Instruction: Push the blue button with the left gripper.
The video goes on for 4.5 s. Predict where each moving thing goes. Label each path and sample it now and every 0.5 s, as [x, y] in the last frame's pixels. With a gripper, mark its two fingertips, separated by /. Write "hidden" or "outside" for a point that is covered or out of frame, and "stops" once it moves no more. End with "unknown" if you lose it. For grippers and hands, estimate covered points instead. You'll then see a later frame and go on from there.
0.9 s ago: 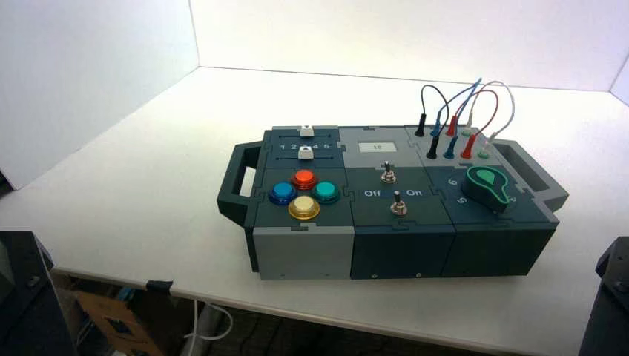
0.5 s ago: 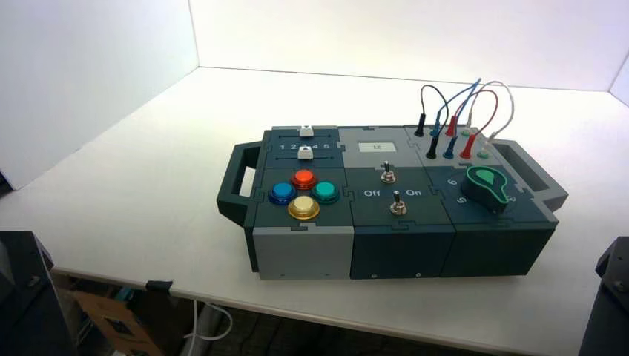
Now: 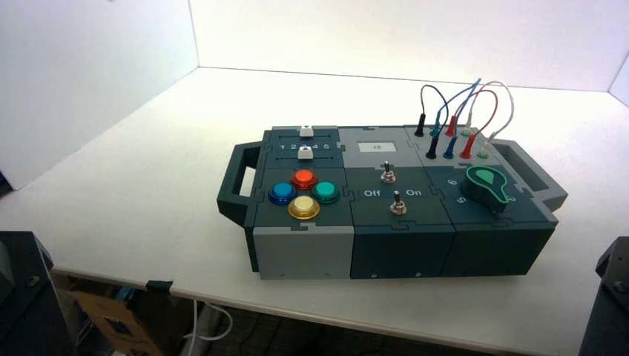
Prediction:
robot's left gripper: outside [167, 49]/[167, 49] [261, 99]/[261, 99] [278, 139]/[278, 139] [285, 170]/[285, 170] [286, 175]/[286, 175] [285, 190]/[285, 190] [290, 195]/[290, 195] [287, 150]/[287, 150] outside

